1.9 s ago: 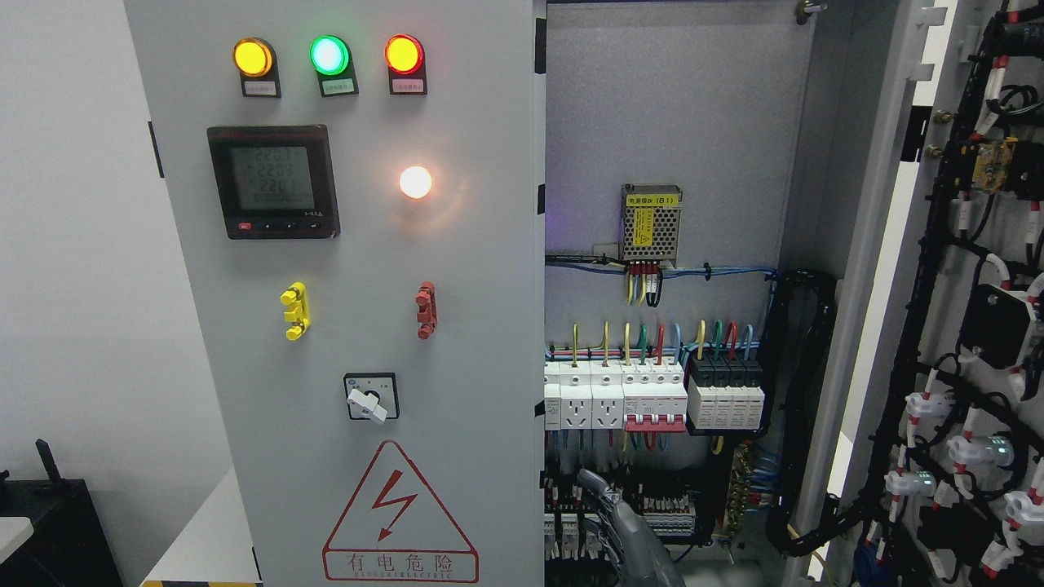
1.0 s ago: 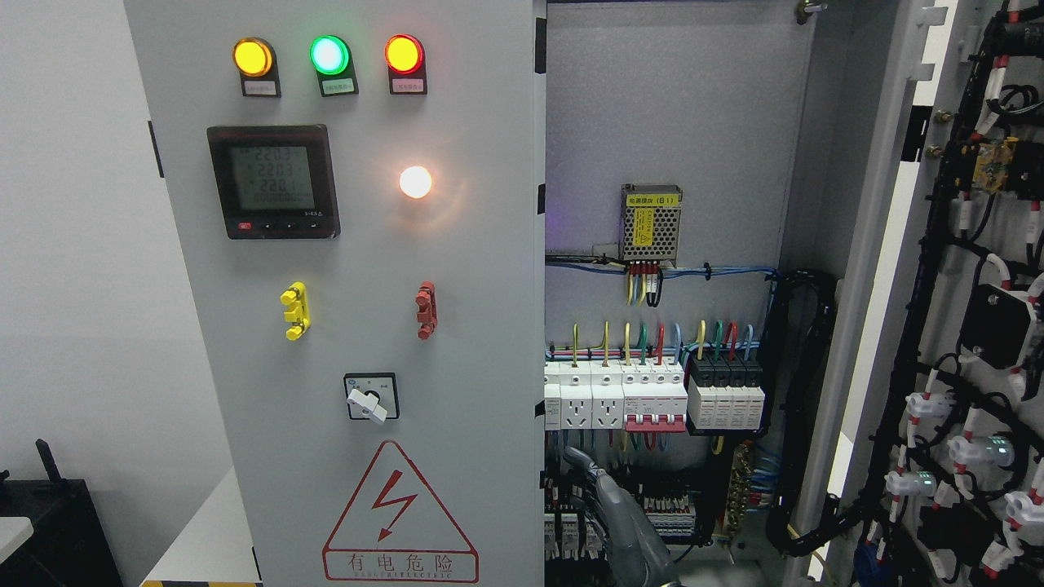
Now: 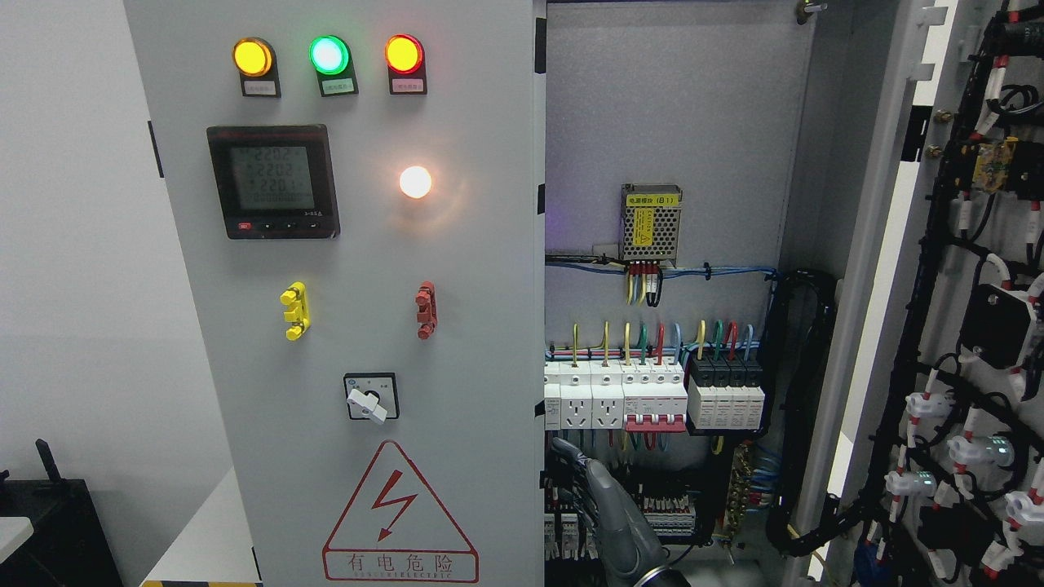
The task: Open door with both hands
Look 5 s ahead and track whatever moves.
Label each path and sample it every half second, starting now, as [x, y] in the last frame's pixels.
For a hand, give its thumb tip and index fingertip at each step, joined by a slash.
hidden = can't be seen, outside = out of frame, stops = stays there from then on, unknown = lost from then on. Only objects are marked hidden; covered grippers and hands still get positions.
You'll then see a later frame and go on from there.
right robot hand: [590, 461]/[550, 440] [590, 457]/[548, 438] [589, 452]/[547, 436] [589, 447]/[545, 434] [586, 444]/[543, 434] [579, 447]/[542, 437] [581, 440]/[542, 437] [578, 440]/[541, 439] stops

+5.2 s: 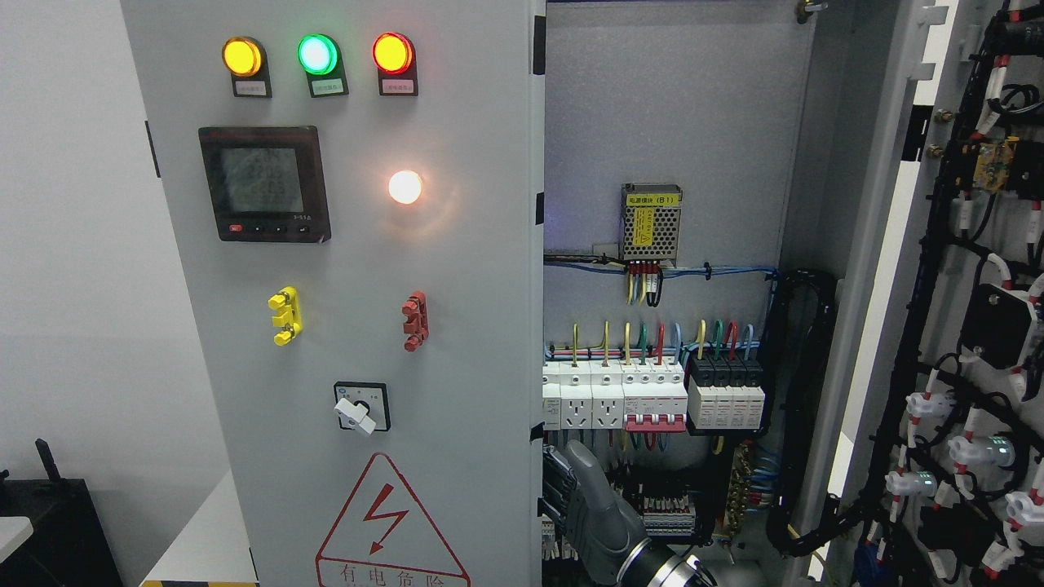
grey cabinet door with indicator lights and meter: [356, 302] [354, 303] [346, 307] [341, 311] [332, 316] [323, 320] [316, 323] [306, 328] [288, 333] [269, 337] [249, 341]
right robot hand: [571, 442]/[537, 447] [568, 448]/[535, 453] [557, 460]/[529, 469] [551, 471]/[524, 481] [543, 491]/[513, 502] [532, 509]/[502, 521] [517, 526]/[490, 538] [501, 546]/[474, 559] [479, 569]/[446, 579] outside outside

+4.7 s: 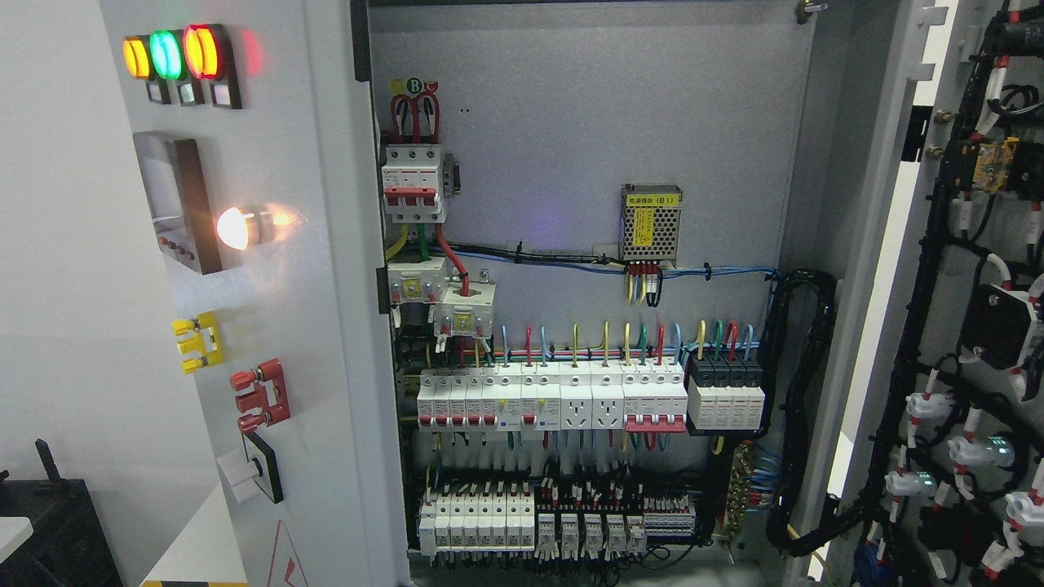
grey cabinet door with indicator lights and meter: [261, 339] [240, 342] [219, 344] [192, 345] [164, 347] [141, 347] [120, 347] [103, 347] [89, 346] stops

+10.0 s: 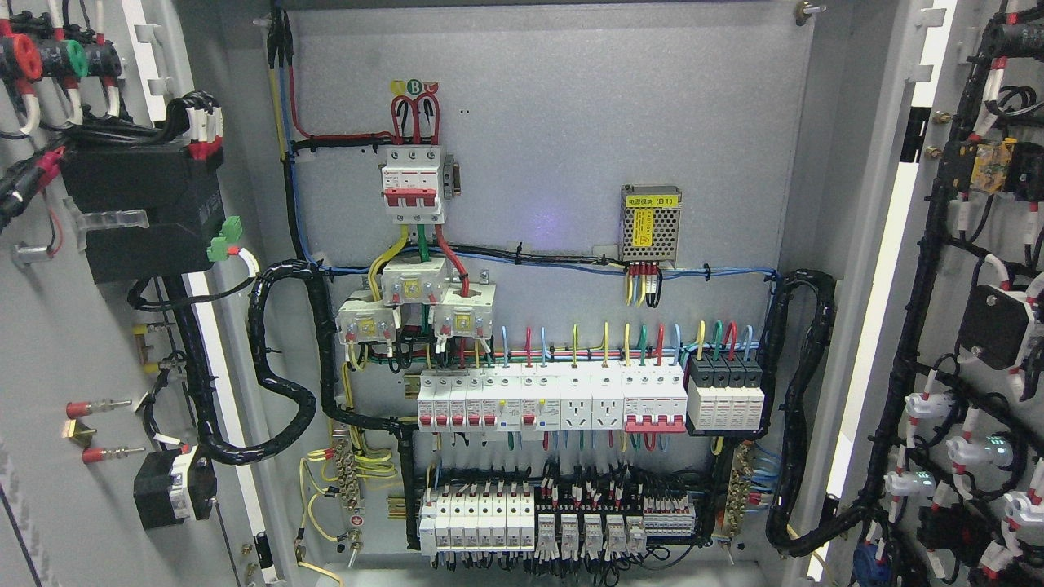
grey cabinet door with indicator lights and meter: [85, 346] [85, 346] [83, 346] [79, 345] [73, 344] [66, 342] [63, 341] [59, 340] [56, 338] stops
grey cabinet door with wired push buttons: [972, 334] [972, 334] [972, 334] [973, 334] [976, 334] [981, 334] [987, 334] [992, 333] [997, 332] stops

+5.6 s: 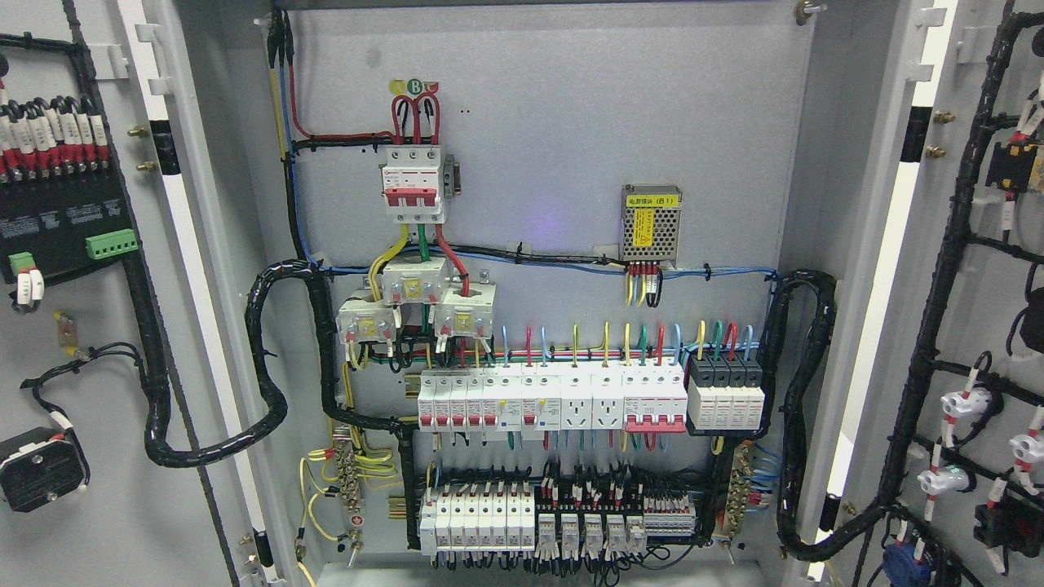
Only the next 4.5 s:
left robot hand: outside outside outside outside outside outside [0, 528]/[7, 505] [27, 528]/[47, 525] [66, 543]/[86, 540] [106, 560]/[124, 557]

